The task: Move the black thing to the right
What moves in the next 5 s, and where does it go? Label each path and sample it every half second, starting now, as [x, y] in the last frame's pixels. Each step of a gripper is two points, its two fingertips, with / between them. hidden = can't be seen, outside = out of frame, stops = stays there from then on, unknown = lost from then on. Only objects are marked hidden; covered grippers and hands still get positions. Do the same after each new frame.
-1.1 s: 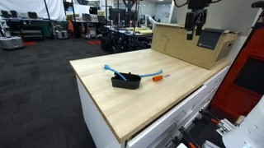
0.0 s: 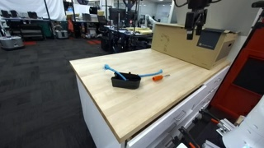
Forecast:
black plastic container: [126, 81] [126, 81] [126, 81] [126, 81] [126, 81] [126, 81] [126, 81] [126, 81] [132, 74] [140, 64] [149, 54]
blue plastic tool: [115, 72] [115, 72] [115, 72] [115, 72] [115, 72] [115, 72] [115, 72] [115, 72] [123, 66] [133, 56] [144, 45]
black robot gripper: [189, 39]/[198, 35] [179, 45]/[184, 40] [168, 50]/[170, 46] [155, 60]/[157, 55] [141, 72]/[143, 67] [139, 80]/[139, 73] [137, 83]/[137, 78] [136, 85]/[136, 81] [141, 79]/[141, 75] [147, 68]/[148, 65] [154, 57]/[155, 55]

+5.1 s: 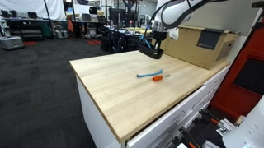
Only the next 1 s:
black plastic container: [151, 52] [162, 58] [173, 65]
blue plastic tool: [146, 43] [159, 50] [171, 58]
black robot gripper: [156, 54]/[157, 53] [164, 60]/[166, 58] [173, 66]/[175, 64]

